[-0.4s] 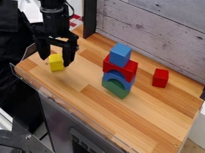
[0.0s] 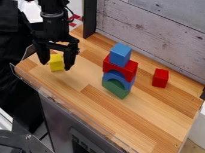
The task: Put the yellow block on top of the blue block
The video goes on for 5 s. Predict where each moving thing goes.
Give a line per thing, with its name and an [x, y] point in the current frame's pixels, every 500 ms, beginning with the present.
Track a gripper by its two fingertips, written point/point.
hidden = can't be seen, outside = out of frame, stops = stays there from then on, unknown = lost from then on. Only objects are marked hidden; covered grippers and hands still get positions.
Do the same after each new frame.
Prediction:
yellow cube: [56, 62] [56, 62] [56, 62] [56, 62] [55, 62] [55, 61] [64, 49] [83, 23] [104, 26] [117, 31] [123, 38]
black robot gripper: [44, 65]/[67, 70] [43, 63]/[67, 66] [42, 62]/[66, 62] [41, 61]/[65, 58] [42, 64]/[64, 62] [45, 67]/[64, 66] [55, 53]/[74, 55] [73, 25]/[93, 33] [95, 26]/[114, 36] [107, 31]/[126, 41] [113, 39]/[132, 48]

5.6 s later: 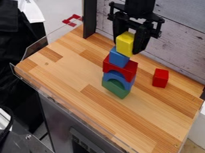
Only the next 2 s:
yellow cube: [127, 44] [124, 43] [121, 42] [116, 39] [117, 38]
black robot gripper: [117, 44]/[135, 54] [114, 43]/[132, 53] [111, 42]/[129, 52] [107, 40]/[125, 49] [107, 38]/[125, 48]

